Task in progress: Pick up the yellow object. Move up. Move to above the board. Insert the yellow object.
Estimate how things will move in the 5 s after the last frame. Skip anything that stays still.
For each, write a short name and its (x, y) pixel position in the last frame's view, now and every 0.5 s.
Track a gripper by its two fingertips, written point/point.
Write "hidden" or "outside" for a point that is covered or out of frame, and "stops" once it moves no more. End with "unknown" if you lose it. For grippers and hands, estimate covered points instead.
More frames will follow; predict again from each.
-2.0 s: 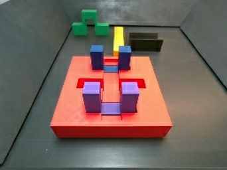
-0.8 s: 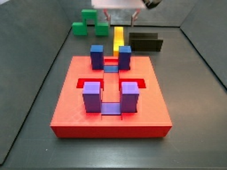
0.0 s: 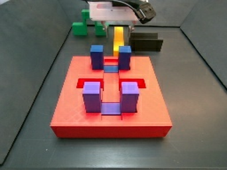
yellow bar: (119, 41) (119, 41) (116, 41) (116, 40) (116, 40) (115, 37) (115, 32) hidden hidden hidden hidden
gripper: (128, 36)/(108, 37) (126, 42)/(107, 41) (121, 42)/(112, 42) (121, 41)/(112, 41) (121, 40)/(112, 40) (120, 39)/(111, 39) (121, 18)/(111, 17) outside outside outside outside

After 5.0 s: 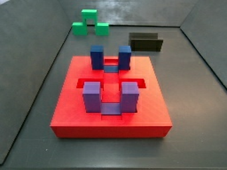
yellow bar: hidden (112, 11) (112, 43) (111, 55) (111, 61) (111, 62) (111, 66) (114, 68) (113, 74) (111, 81) (112, 85)
gripper: outside (124, 3)/(103, 2) (123, 37)/(104, 36) (121, 51)/(104, 50) (119, 55)/(102, 55) (119, 56)/(102, 56) (118, 59)/(101, 58) (121, 61)/(105, 61) (122, 65)/(105, 64) (119, 76)/(103, 75) (119, 81)/(104, 81)

